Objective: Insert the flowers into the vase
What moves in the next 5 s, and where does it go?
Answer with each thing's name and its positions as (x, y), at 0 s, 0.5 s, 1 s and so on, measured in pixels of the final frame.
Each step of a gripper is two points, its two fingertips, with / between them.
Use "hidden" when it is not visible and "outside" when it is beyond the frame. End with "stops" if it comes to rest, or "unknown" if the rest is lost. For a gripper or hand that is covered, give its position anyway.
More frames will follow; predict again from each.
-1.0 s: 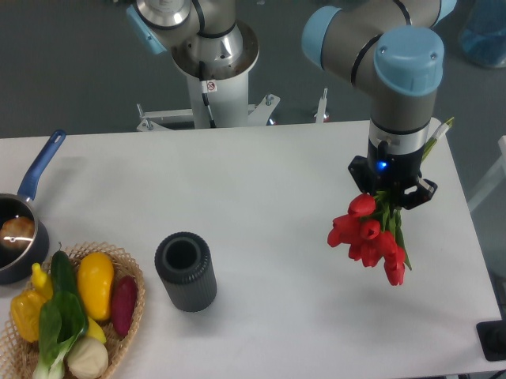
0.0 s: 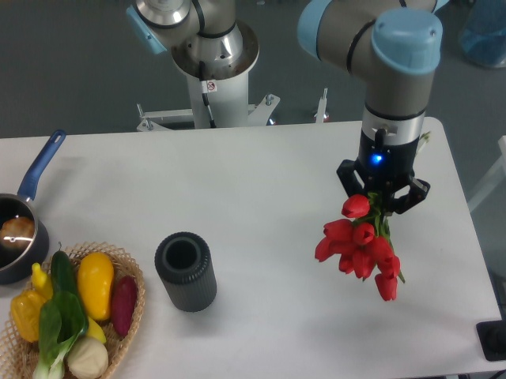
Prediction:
bouquet of red tulips: (371, 231) (322, 236) (265, 239) (218, 209) (192, 172) (191, 175) (185, 189) (168, 202) (165, 216) (171, 229) (174, 236)
gripper: (375, 219)/(373, 218) (336, 237)/(332, 236) (279, 238)/(275, 236) (222, 214)/(220, 213) (196, 176)/(194, 174) (197, 190)/(196, 188) (188, 202)/(187, 200) (164, 214)/(163, 212) (164, 220)/(163, 218) (171, 234)/(169, 232) (176, 241)/(174, 239)

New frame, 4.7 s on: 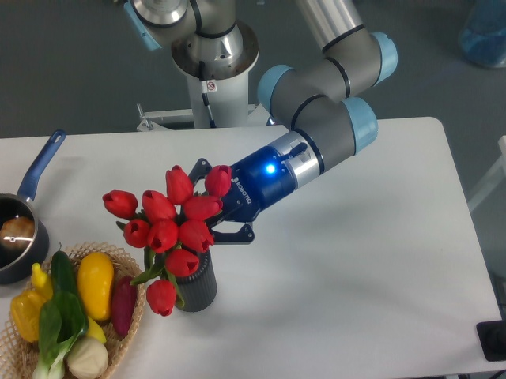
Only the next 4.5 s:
bouquet of red tulips: (172, 234) (175, 237) (178, 241) (181, 244) (179, 246) (177, 250) (174, 253) stops
gripper: (173, 237)/(171, 235) (178, 246)/(176, 243) (179, 248)/(177, 244) (183, 248)/(181, 244) (183, 252)/(178, 244) (185, 255)/(176, 242) (202, 264)/(173, 221) (218, 263)/(186, 221) (273, 243)/(234, 210) (355, 215)/(309, 194)

